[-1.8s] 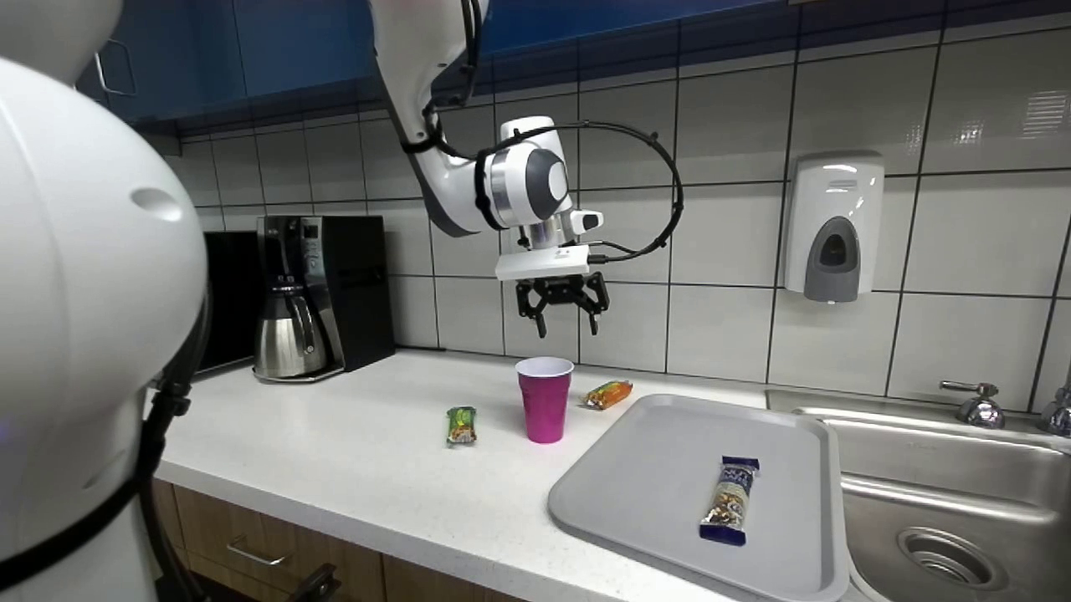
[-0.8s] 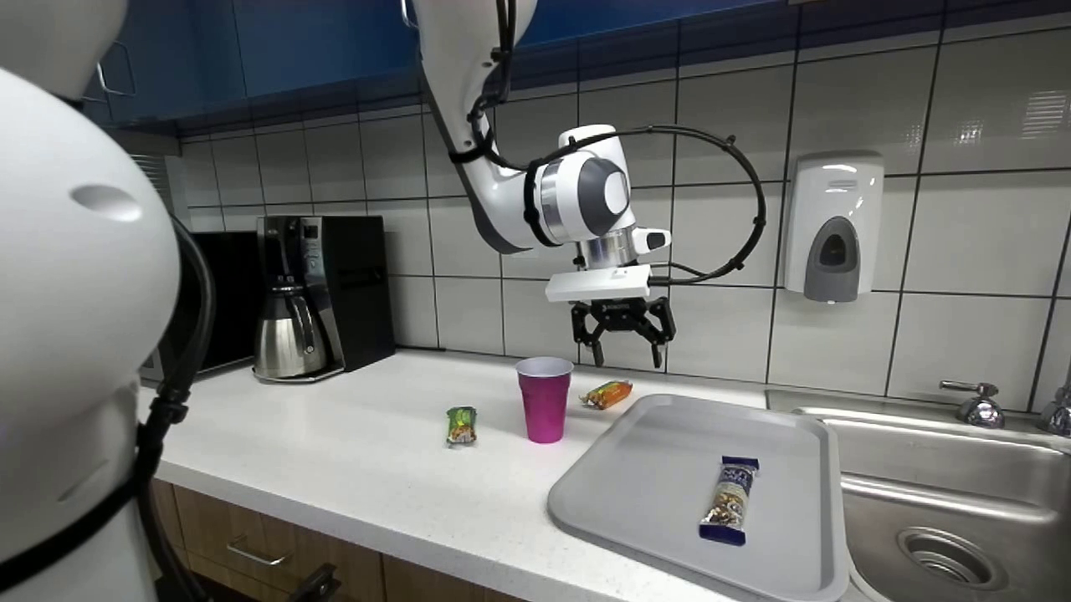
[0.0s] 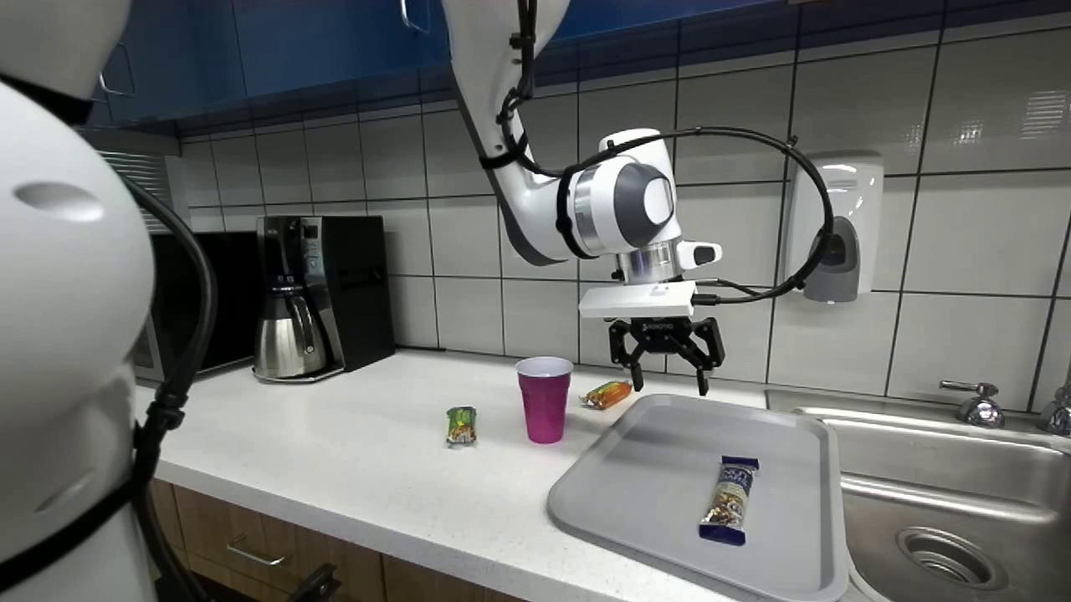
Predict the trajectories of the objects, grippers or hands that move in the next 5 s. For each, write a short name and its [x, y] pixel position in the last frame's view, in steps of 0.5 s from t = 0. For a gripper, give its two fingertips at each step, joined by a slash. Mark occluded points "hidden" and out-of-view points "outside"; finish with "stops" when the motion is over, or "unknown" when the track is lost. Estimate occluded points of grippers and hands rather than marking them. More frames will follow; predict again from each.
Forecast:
blue-wrapped snack bar: [730, 500] [730, 500] [730, 500] [730, 500] [730, 500] [730, 500] [730, 500] [729, 499] [727, 496] [725, 493] [712, 477]
gripper: [702, 393]/[641, 391] [723, 414]/[659, 408] [738, 433]/[671, 424] [747, 447]/[679, 437] [753, 468]/[683, 455] [765, 486]/[692, 471] [771, 497]/[697, 480] [767, 506]/[700, 490] [748, 504]/[720, 497] [747, 498]/[721, 492] [731, 479]/[706, 474]

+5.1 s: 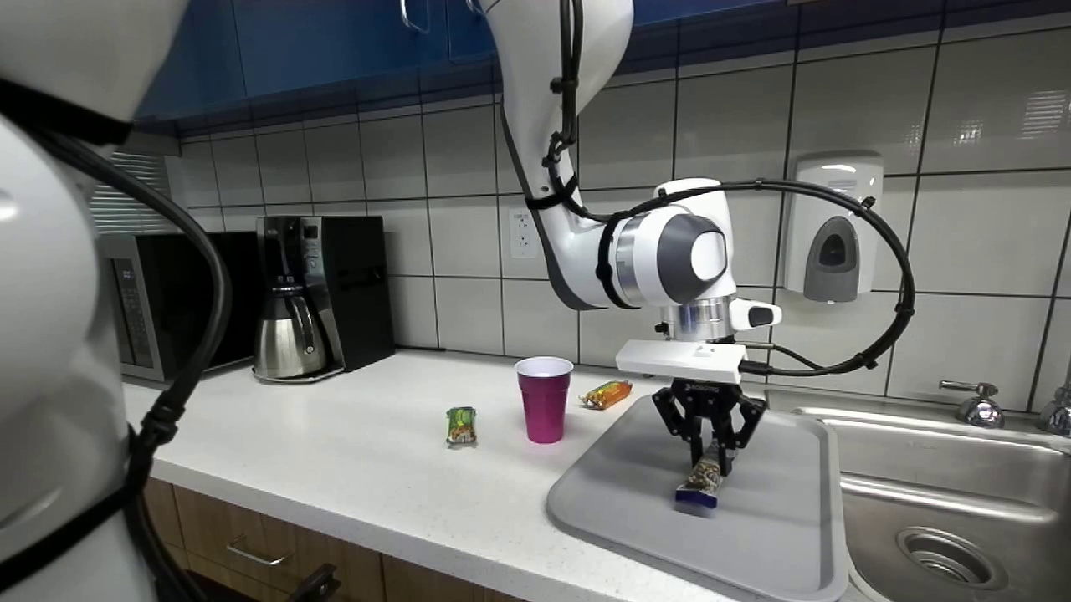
blue-wrapped snack bar: [708, 472] [680, 453] [641, 443] [602, 434] [571, 430] [545, 434] [529, 441] [517, 450] [512, 458] [511, 467] [512, 473]
gripper: [725, 473]/[701, 469] [698, 453]/[674, 449] [657, 442]/[635, 439] [619, 434]/[598, 431] [589, 430]/[568, 426] [566, 433]/[546, 430] [551, 443]/[531, 438] [536, 451]/[516, 447] [532, 459]/[511, 454] [529, 469]/[508, 465] [528, 473]/[508, 468]

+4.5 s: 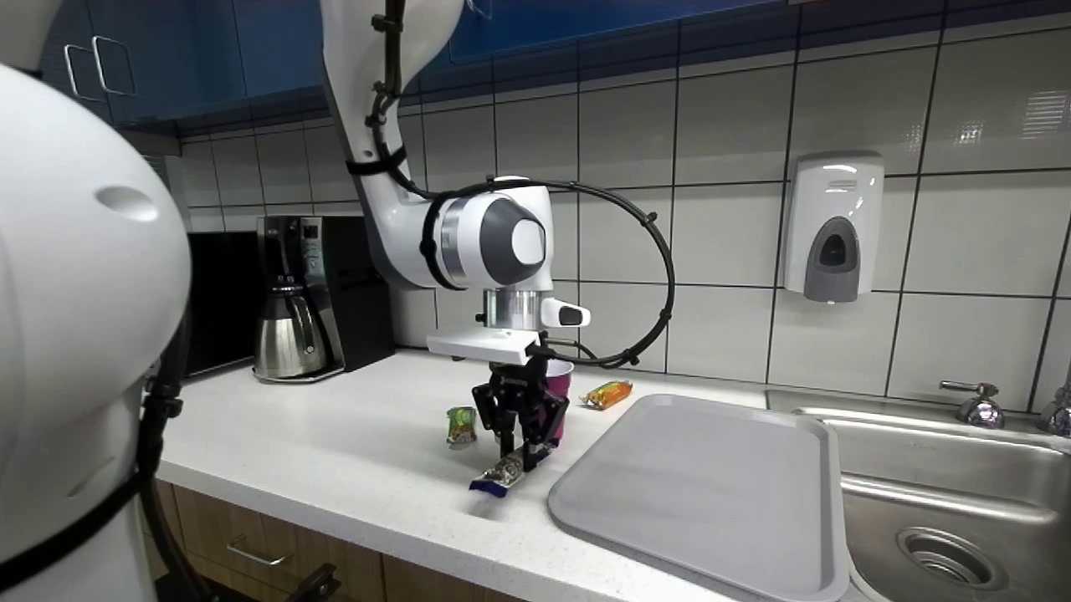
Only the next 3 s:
gripper: [529, 469]/[509, 464] [528, 473]/[508, 468] [532, 477]/[506, 471] [547, 472]/[493, 459] [548, 455]/[495, 441] [543, 437]/[489, 422] [537, 420]/[482, 405]

